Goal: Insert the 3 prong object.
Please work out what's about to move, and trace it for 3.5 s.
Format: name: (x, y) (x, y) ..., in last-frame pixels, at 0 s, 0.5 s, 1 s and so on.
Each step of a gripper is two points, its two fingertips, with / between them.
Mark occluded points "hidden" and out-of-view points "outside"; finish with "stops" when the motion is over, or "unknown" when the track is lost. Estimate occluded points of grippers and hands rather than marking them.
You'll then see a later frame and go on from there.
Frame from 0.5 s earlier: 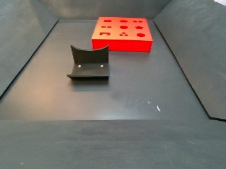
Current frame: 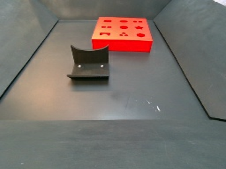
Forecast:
brown three-prong peg: hidden hidden (124, 3) (121, 8) (120, 13) (121, 18) (123, 20) (125, 22)
robot gripper: outside outside outside (113, 4)/(126, 1) (113, 8)/(126, 5) (114, 15)/(126, 12) (116, 18)/(128, 16) (119, 22)/(130, 19)

